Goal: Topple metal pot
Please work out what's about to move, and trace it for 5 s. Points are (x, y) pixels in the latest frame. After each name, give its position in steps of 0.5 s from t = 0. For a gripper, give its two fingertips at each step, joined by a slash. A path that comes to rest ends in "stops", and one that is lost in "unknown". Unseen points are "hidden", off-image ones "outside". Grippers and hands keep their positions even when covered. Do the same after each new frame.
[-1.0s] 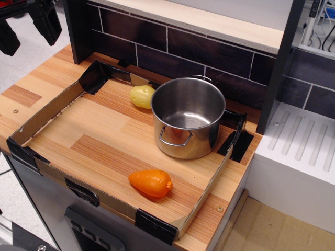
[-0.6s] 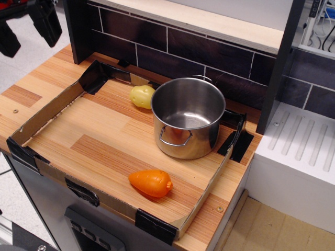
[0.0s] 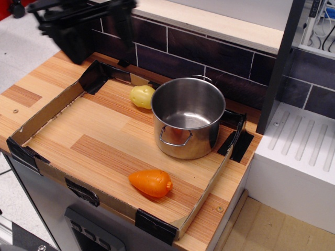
metal pot: (187, 118) (187, 118) (187, 118) (187, 118) (187, 118) (188, 118) (188, 118) (183, 124) (176, 109) (145, 101) (114, 105)
black robot gripper: (79, 63)/(129, 47) (158, 77)/(212, 65) (186, 81)/(237, 75) (196, 94)/(243, 94) (201, 106)/(246, 112) (204, 115)/(242, 124) (217, 118)/(229, 123) (215, 118)/(224, 122) (205, 97)/(213, 99) (153, 71)/(162, 73) (112, 73)/(121, 72)

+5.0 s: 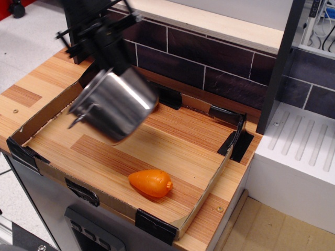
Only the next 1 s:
metal pot: (114, 105) (99, 114) (91, 104)
black robot gripper: (112, 73)/(121, 72) (95, 85)/(104, 83) (86, 72)/(94, 69)

